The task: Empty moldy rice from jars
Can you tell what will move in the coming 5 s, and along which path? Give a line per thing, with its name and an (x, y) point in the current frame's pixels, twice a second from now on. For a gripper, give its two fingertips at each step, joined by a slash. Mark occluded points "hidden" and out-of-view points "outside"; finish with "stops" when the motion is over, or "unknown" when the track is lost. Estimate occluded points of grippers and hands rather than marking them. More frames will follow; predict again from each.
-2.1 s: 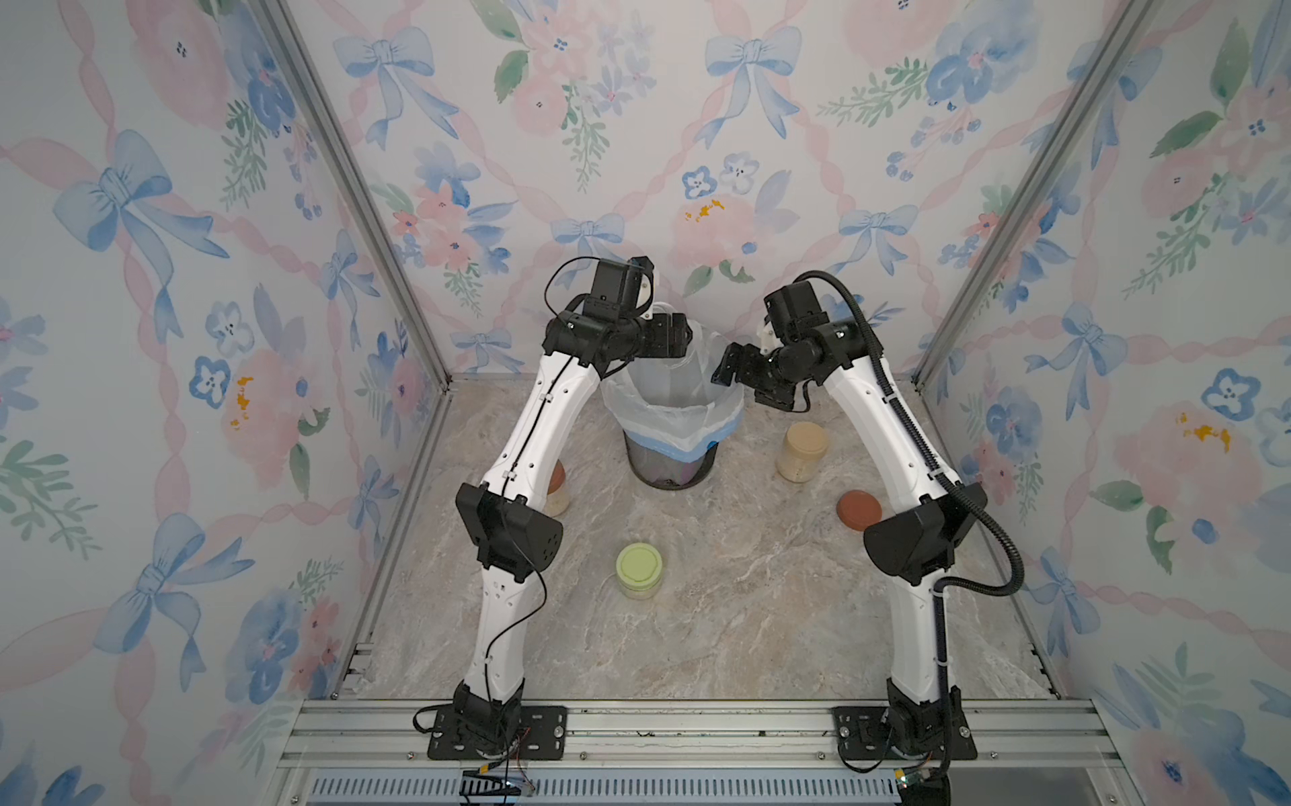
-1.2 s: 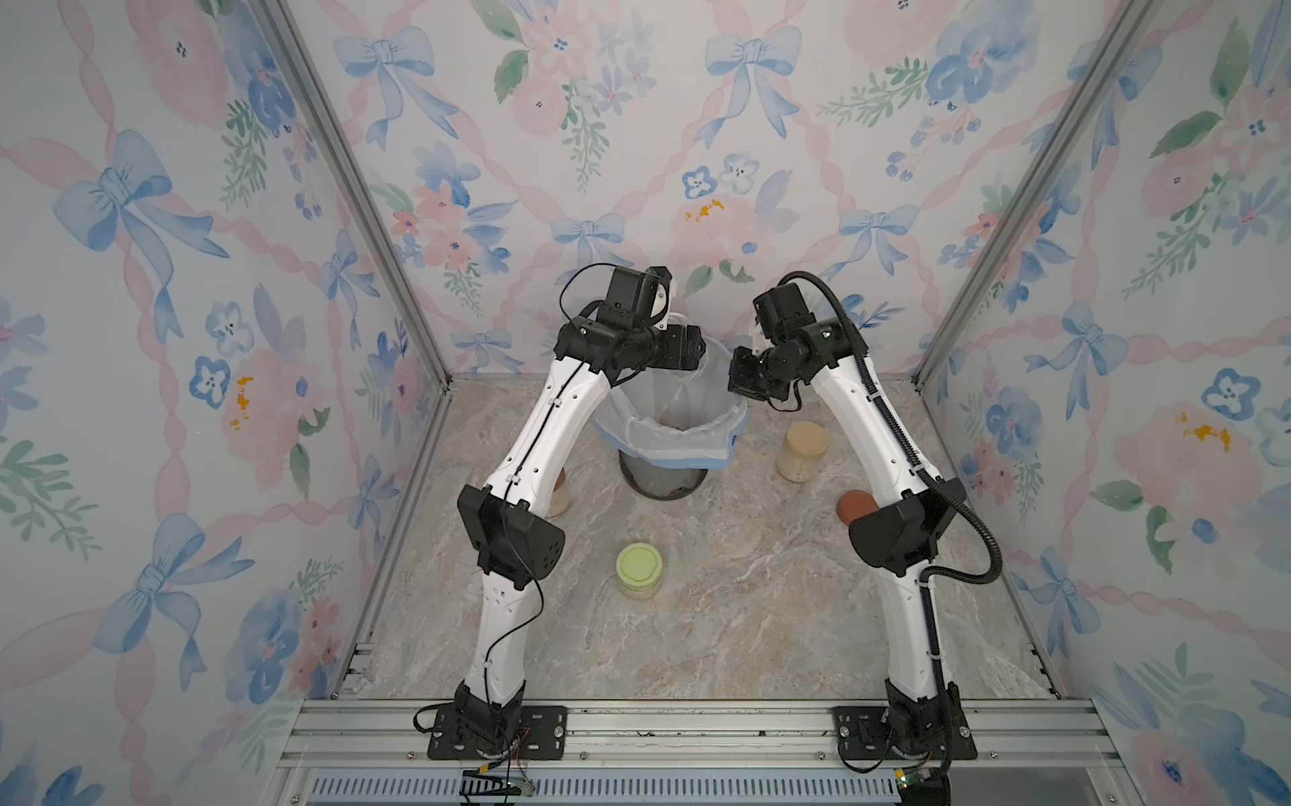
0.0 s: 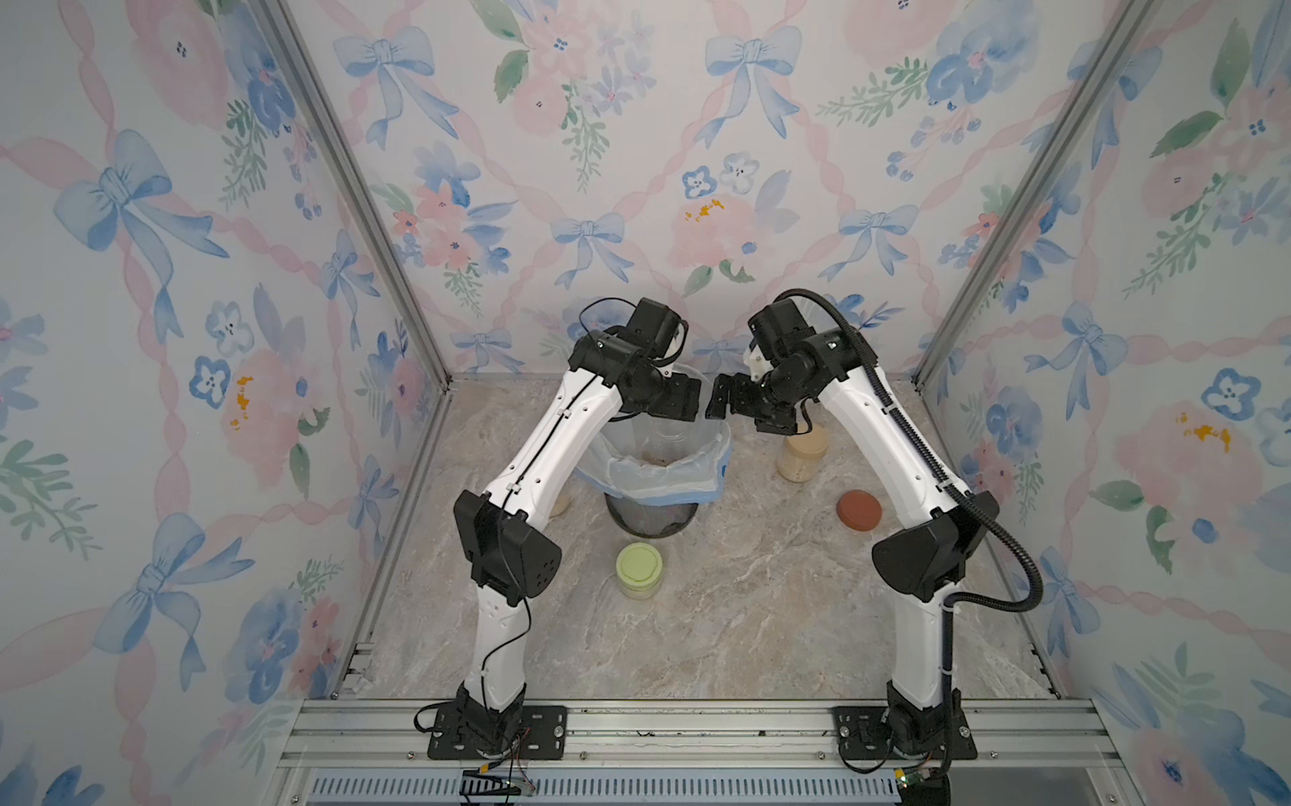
robot's left gripper: (651, 403)/(697, 409) (651, 399)/(694, 390) (648, 397)/(686, 380) (646, 397)/(698, 412) (652, 392)/(701, 400) (658, 407)/(700, 397) (632, 386)/(685, 397) (637, 397)/(688, 406) (631, 388)/(682, 397) (626, 385)/(676, 399) (625, 388)/(674, 408)
robot's right gripper: (709, 414)/(757, 427) (720, 399)/(768, 416) (719, 398)/(766, 414) (731, 394)/(778, 412) (731, 390)/(777, 409) (730, 388)/(775, 408) (729, 387)/(774, 408) (723, 382)/(766, 408) (720, 375)/(756, 412) (704, 355)/(732, 400) (685, 348)/(705, 399)

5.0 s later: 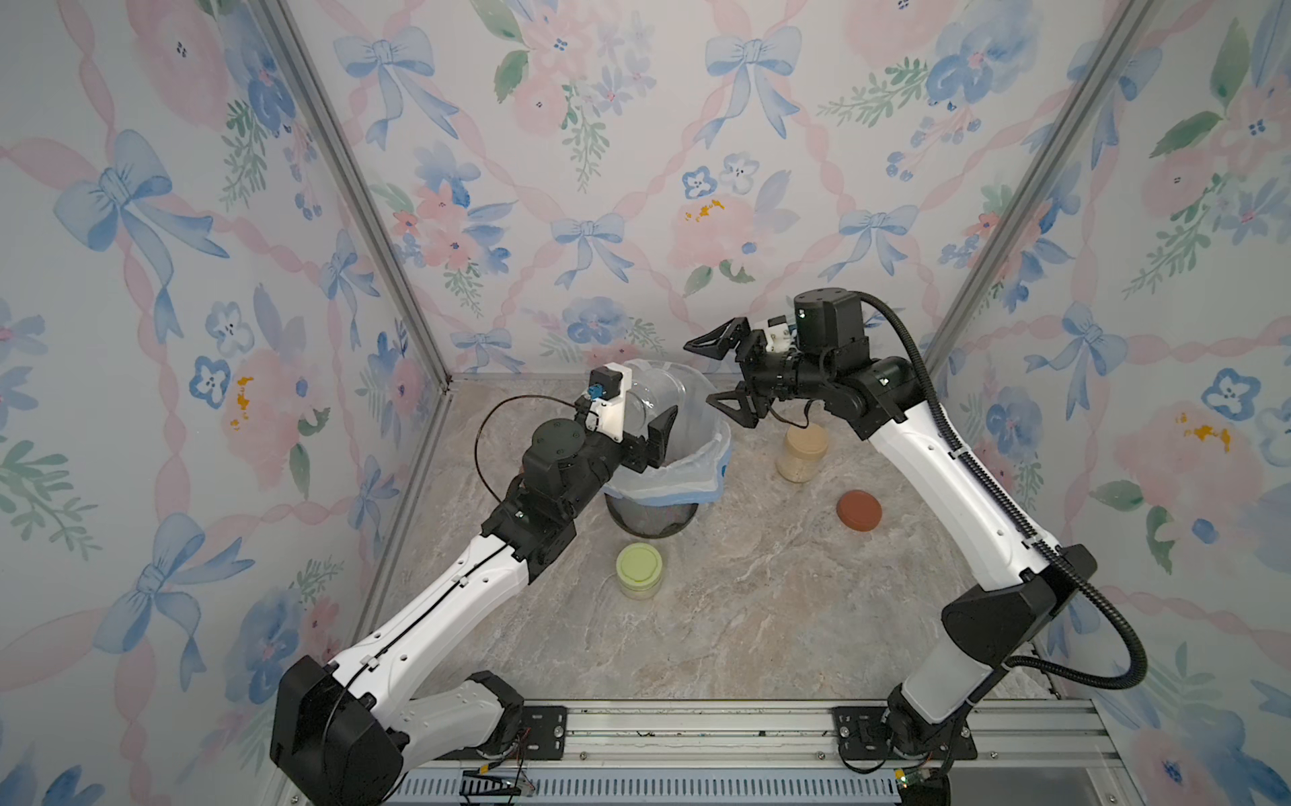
empty clear glass jar: (660, 403) (652, 401) (657, 387) (662, 378) (664, 374) (664, 370) (668, 371) (691, 393) (714, 414) (733, 439) (738, 479)
robot's left gripper: (625, 388)/(674, 408) (618, 382)/(669, 404) (628, 363)/(679, 386) (643, 361)/(693, 383) (645, 353)/(695, 372) (642, 350)/(698, 369) (628, 361)/(685, 382) (613, 373)/(671, 396) (614, 402)/(669, 432) (618, 425)/(670, 459) (620, 452)/(669, 486)
robot's right gripper: (685, 348)/(705, 399) (675, 344)/(693, 396) (658, 342)/(676, 394) (645, 339)/(662, 390) (646, 335)/(660, 379) (649, 331)/(664, 374) (665, 318)/(679, 360) (676, 332)/(697, 368) (698, 359)/(730, 379) (702, 416)/(744, 418) (707, 463)/(751, 454)

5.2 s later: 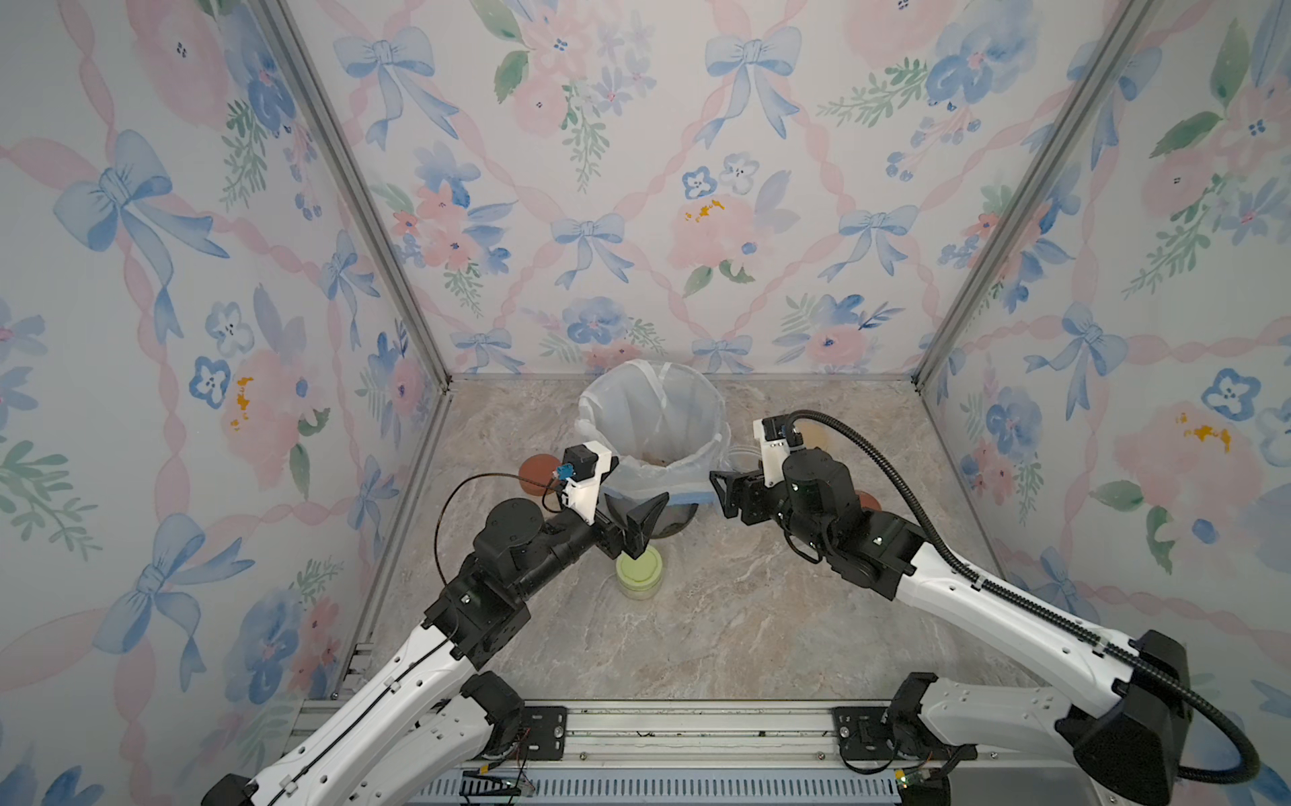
empty clear glass jar: (740, 496) (744, 524) (749, 533) stops
robot's left gripper: (618, 460)/(666, 495) (618, 477)/(665, 510) (615, 482)/(662, 514) (603, 484)/(650, 516) (603, 482)/(651, 516) (628, 453)/(676, 493) (658, 442)/(704, 483) stops
robot's right gripper: (712, 476)/(756, 466) (714, 502)/(756, 492) (720, 512)/(761, 505) (723, 517)/(771, 513) (737, 494)/(789, 489) (778, 445)/(831, 448) (788, 439)/(839, 444) (781, 438)/(828, 443) (777, 446)/(823, 450) stops

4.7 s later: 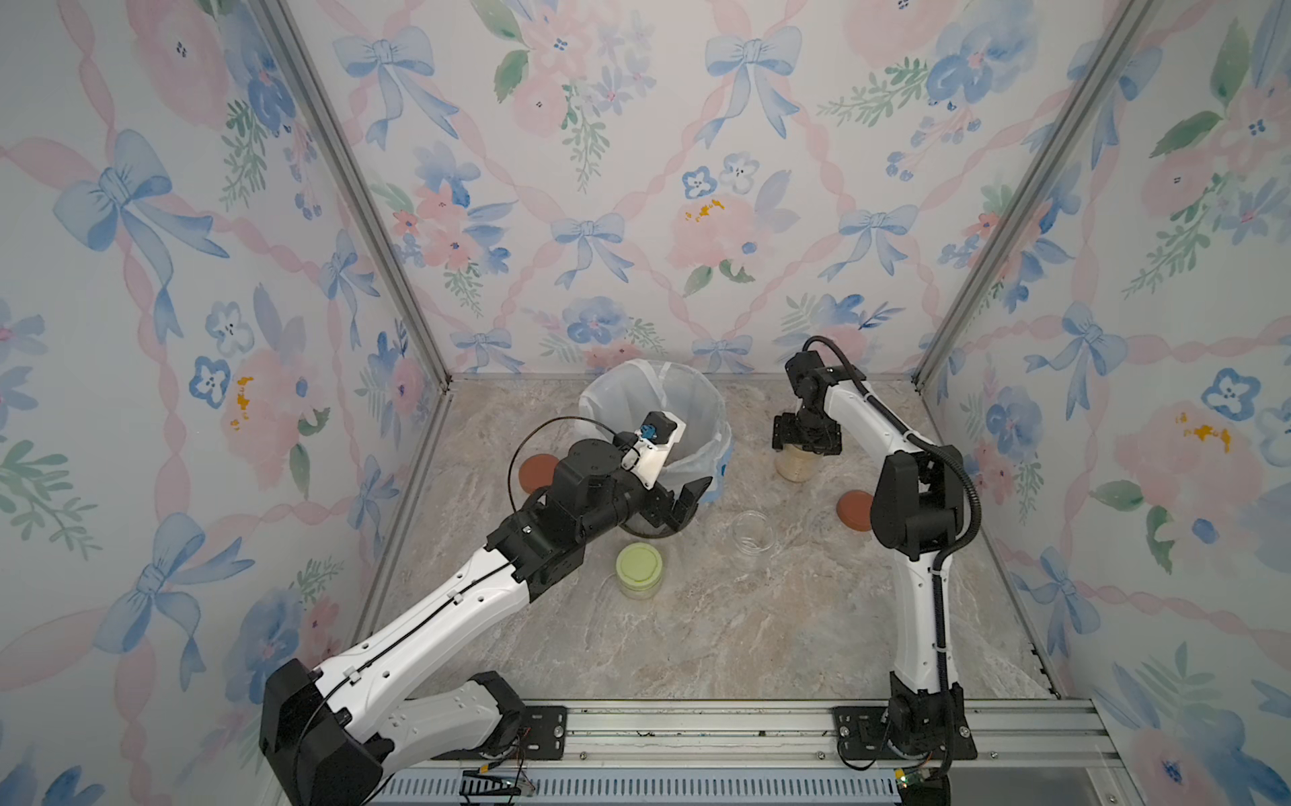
glass jar of rice: (801, 453) (812, 442) (815, 427) (786, 418) (748, 432) (718, 455) (708, 463) (707, 462) (703, 458) (680, 429) (664, 413)
tan jar lid: (807, 437) hidden hidden (803, 405) (778, 420) (750, 439) (740, 447) (739, 446) (735, 440) (696, 401) (680, 385)
robot's left gripper: (663, 441)/(709, 480) (663, 439)/(710, 478) (666, 429)/(712, 472) (674, 428)/(717, 477) (687, 428)/(725, 481) (692, 432)/(726, 484) (696, 436)/(727, 485) (700, 440)/(727, 488) (695, 433)/(722, 480) (675, 418)/(709, 458) (653, 407)/(691, 438)
robot's right gripper: (781, 450)/(820, 453) (793, 436)/(837, 441) (793, 422)/(839, 428) (763, 396)/(808, 400) (724, 421)/(761, 422) (694, 445)/(725, 443) (682, 454)/(711, 450) (683, 457)/(713, 453) (679, 449)/(709, 446) (675, 438)/(708, 433) (676, 416)/(712, 416)

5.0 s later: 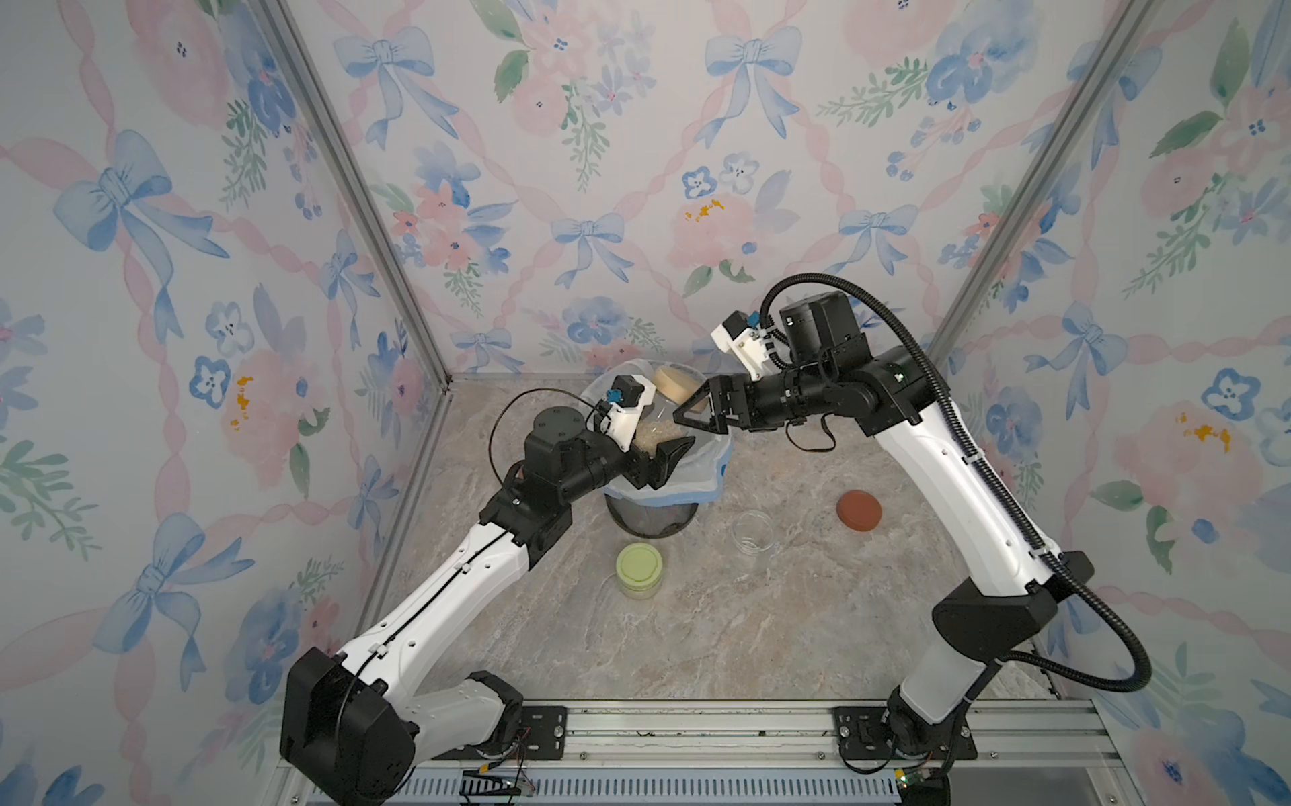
glass jar of rice: (664, 413) (664, 413) (660, 411) (656, 409) (653, 406) (653, 408) (652, 409) (650, 407) (645, 403) stops
tan jar lid: (680, 385) (680, 385) (674, 383) (669, 378) (663, 374) (666, 376) (692, 361) (732, 359) (768, 398) (788, 441) (798, 471)
robot's left gripper: (653, 407)/(691, 438) (652, 408)/(691, 435) (651, 404)/(690, 429) (650, 405)/(689, 429) (647, 402)/(687, 426) (651, 410)/(688, 435) (650, 401)/(686, 429) (646, 399)/(682, 426) (639, 397)/(675, 424) stops
robot's right gripper: (676, 416)/(712, 416) (669, 333)/(715, 355) (664, 363)/(713, 385) (649, 366)/(697, 387) (646, 368)/(688, 385) (657, 376)/(685, 385) (672, 343)/(691, 349) (721, 349)/(751, 355) (759, 398)/(796, 404) (773, 451)/(810, 457) (781, 462)/(818, 468)

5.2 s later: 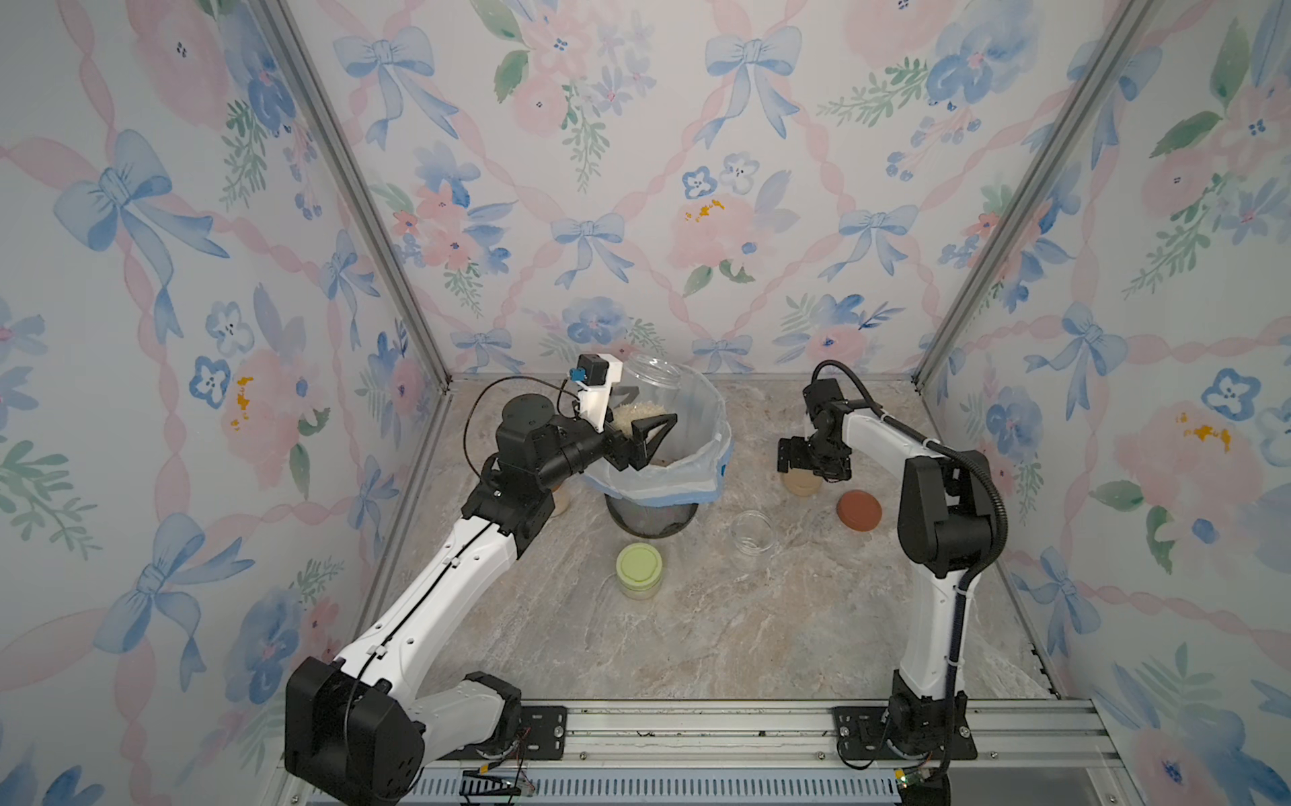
robot's left gripper: (637, 391)/(673, 417) (636, 390)/(672, 415) (634, 389)/(671, 414) (634, 389)/(671, 413) (636, 391)/(673, 414) (630, 391)/(668, 410) (633, 389)/(670, 409) (635, 386)/(672, 406) (625, 367)/(669, 392) stops
robot's right gripper: (780, 470)/(824, 476) (778, 442)/(824, 450) (759, 383)/(806, 393) (721, 368)/(764, 379) (665, 378)/(705, 382) (624, 382)/(668, 383) (610, 383)/(658, 384) (609, 381)/(650, 385) (621, 363)/(660, 378) (612, 345)/(640, 376) (611, 349)/(633, 384)

